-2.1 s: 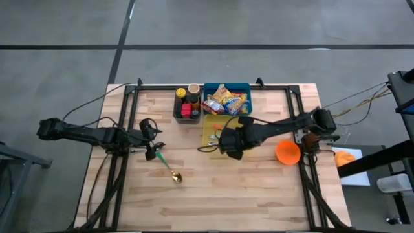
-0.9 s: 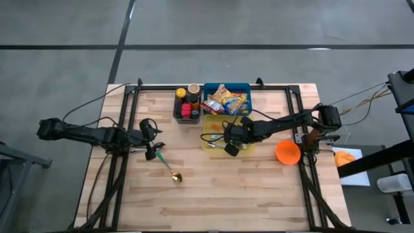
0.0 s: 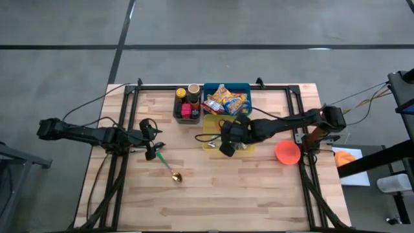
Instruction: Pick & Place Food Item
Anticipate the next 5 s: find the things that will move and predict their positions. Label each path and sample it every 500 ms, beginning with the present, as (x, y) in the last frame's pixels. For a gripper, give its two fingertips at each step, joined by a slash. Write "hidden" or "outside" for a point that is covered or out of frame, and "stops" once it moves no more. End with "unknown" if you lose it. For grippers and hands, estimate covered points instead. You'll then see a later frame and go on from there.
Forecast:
gold spoon with green handle: (169, 167) (169, 167) (169, 167) (169, 167) (169, 167) (169, 167) (169, 167) (169, 167) (169, 169) (171, 174) (180, 182)
robot's right gripper: (225, 136)/(228, 131) (209, 148)/(212, 143) (187, 162)/(190, 157) (173, 169)/(176, 164) (173, 172)/(176, 167) (171, 178)/(174, 172) (167, 174)/(170, 169) (169, 172)/(172, 167) (171, 174)/(173, 169) (176, 179)/(178, 173) (190, 187)/(192, 182)

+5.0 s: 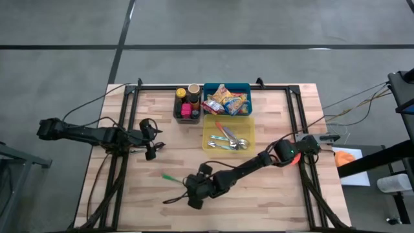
gold spoon with green handle: (180, 182) (186, 188) (186, 188) (186, 188) (186, 188) (186, 187) (188, 186) (202, 171) (215, 156) (224, 144) (226, 139)
robot's right gripper: (190, 187)/(192, 182) (195, 193)/(197, 187) (192, 191)/(194, 186) (191, 191)/(193, 186) (192, 190)/(193, 186) (191, 189)/(191, 189) (192, 187)/(192, 187) (200, 176)/(200, 176) (221, 159)/(221, 159) (232, 148)/(232, 148) (231, 140)/(231, 139)

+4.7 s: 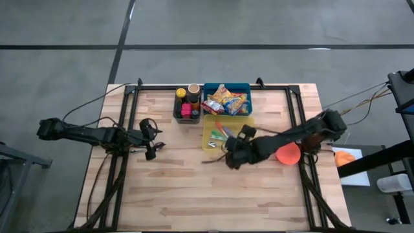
robot's right gripper: (233, 142)/(233, 142) (230, 139)/(230, 138) (230, 138)/(230, 137) (228, 140)/(231, 135) (223, 139)/(225, 133) (238, 135)/(239, 130) (252, 134)/(253, 129) (263, 130)/(264, 124) (266, 123)/(268, 118) (267, 128)/(268, 123) (266, 129)/(267, 123)

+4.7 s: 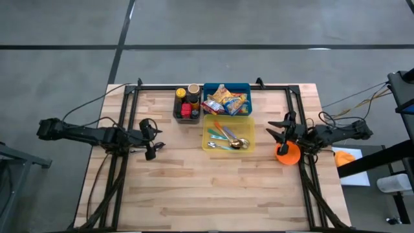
robot's left gripper: (162, 132)/(165, 144) (162, 132)/(165, 144) (162, 135)/(167, 143) (155, 135)/(159, 145) (146, 139)/(152, 150) (146, 141)/(151, 152) (146, 145)/(151, 155) (147, 147)/(152, 155) (150, 151)/(151, 153) (151, 152)/(151, 152) (155, 149)/(155, 149)

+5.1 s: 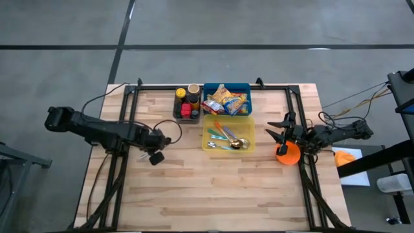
silver spoon: (156, 148) (176, 142) (195, 136) (212, 131) (217, 134) (219, 136) (224, 140) stops
robot's left gripper: (157, 148)/(157, 148) (175, 138)/(175, 139) (198, 128)/(198, 129) (217, 128)/(217, 128) (220, 133)/(220, 134) (218, 133)/(218, 137) (218, 131)/(219, 138) (222, 129)/(223, 137) (196, 130)/(196, 137) (175, 136)/(175, 136) (168, 138)/(168, 138)

